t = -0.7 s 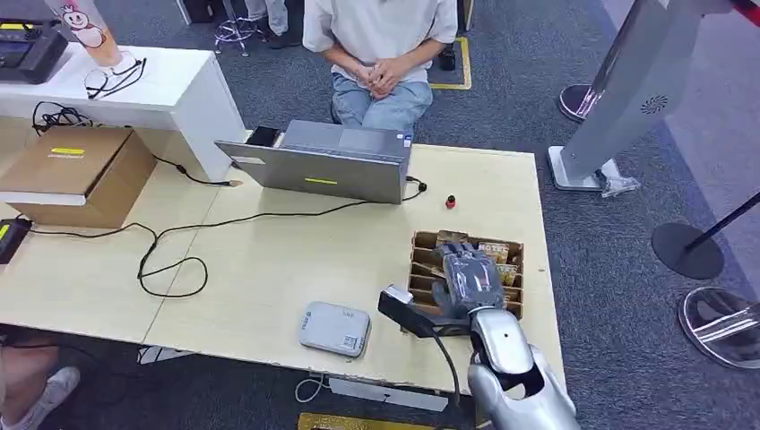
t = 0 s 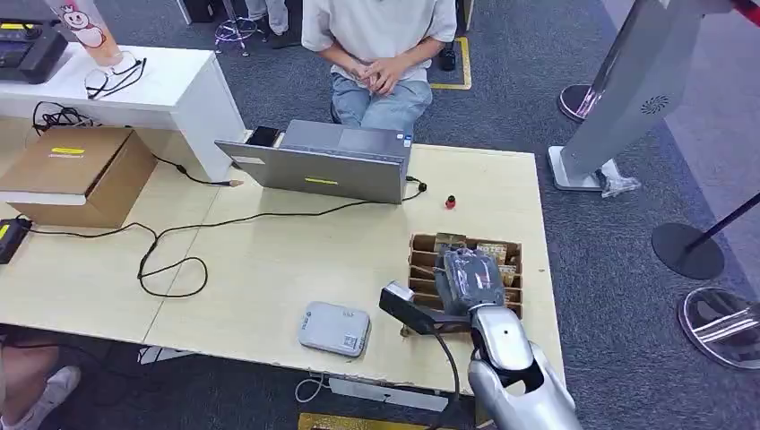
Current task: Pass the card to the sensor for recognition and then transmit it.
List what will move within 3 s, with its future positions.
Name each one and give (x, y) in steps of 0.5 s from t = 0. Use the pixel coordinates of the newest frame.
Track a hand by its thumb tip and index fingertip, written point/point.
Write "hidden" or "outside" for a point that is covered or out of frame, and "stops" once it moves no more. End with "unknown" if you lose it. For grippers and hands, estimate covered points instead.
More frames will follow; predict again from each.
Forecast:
small tan card: (450, 245) (446, 251) (443, 255) (444, 254) (447, 249) (448, 239) (443, 221)
robot hand: (439, 272)/(447, 251) (436, 265)/(443, 251) (431, 257)/(437, 248) (432, 250)/(437, 244) (434, 245)/(438, 239) (437, 234)/(440, 227) (433, 218)/(435, 211)
human hand on the left: (374, 76)/(380, 89) (373, 80)/(377, 92) (373, 86)/(380, 94) (373, 89)/(382, 92) (370, 92)/(380, 94) (365, 95)/(376, 95) (361, 96)/(373, 96)
human hand on the right: (367, 68)/(366, 82) (373, 59)/(371, 79) (385, 49)/(387, 70) (408, 59)/(409, 77) (410, 99)/(418, 109) (411, 135)/(419, 148) (415, 173)/(422, 187)

